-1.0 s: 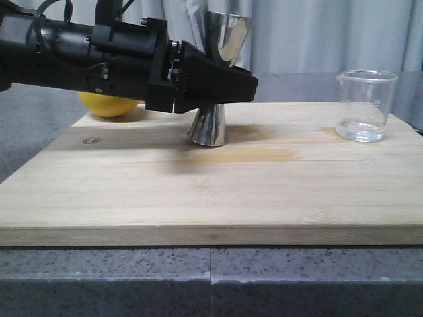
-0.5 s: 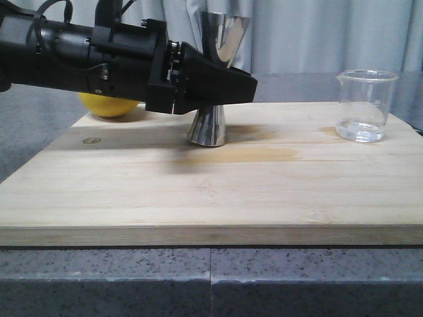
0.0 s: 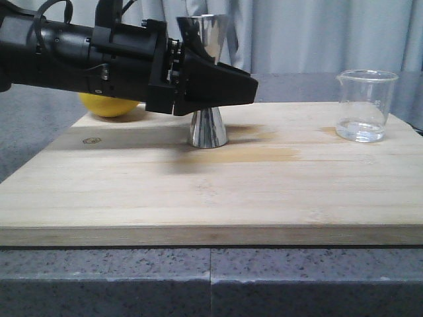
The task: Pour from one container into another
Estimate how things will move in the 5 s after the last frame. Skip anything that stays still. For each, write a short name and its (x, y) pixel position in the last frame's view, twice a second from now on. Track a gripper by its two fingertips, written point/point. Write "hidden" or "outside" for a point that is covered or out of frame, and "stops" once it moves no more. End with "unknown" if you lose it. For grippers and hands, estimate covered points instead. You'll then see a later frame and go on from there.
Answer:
robot's left gripper: (252, 86)/(256, 92) (250, 83)/(258, 94) (238, 84)/(248, 93) (236, 83)/(245, 91) (213, 85)/(220, 94) (162, 70)/(172, 80) outside/(16, 34) outside outside outside outside

